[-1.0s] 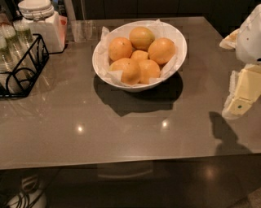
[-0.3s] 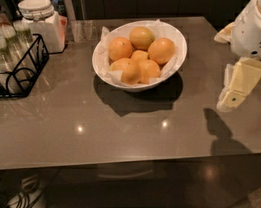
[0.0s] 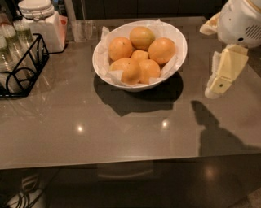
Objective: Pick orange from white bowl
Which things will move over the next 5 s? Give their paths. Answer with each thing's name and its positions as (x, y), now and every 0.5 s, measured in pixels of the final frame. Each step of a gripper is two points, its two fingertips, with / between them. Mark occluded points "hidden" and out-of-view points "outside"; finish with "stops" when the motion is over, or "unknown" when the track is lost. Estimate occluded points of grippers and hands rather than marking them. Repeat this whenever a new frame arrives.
white robot gripper with cream fingers: (210, 95)/(202, 30) (197, 83)/(189, 23) (194, 78)/(187, 20) (183, 66)/(176, 14) (180, 62)/(175, 17) (170, 53)/(168, 17) (160, 44)/(158, 10) (160, 49)/(158, 17) (161, 57)/(161, 28) (159, 62)/(160, 34) (159, 65)/(160, 37)

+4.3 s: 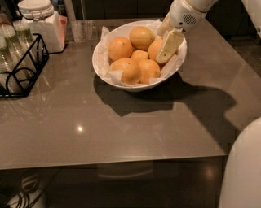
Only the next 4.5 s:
orange: (162, 51) (162, 51) (161, 51) (161, 51) (161, 51) (162, 52) (164, 45) (167, 36) (177, 42) (186, 51)
white robot gripper with cream fingers: (159, 61)/(159, 33) (159, 64)/(160, 36) (159, 67)/(161, 40) (159, 70)/(162, 42) (160, 68)/(162, 43) (160, 65)/(162, 43) (163, 60)/(164, 36) (166, 53)/(167, 25) (174, 62)/(178, 29) (179, 72)/(187, 37)

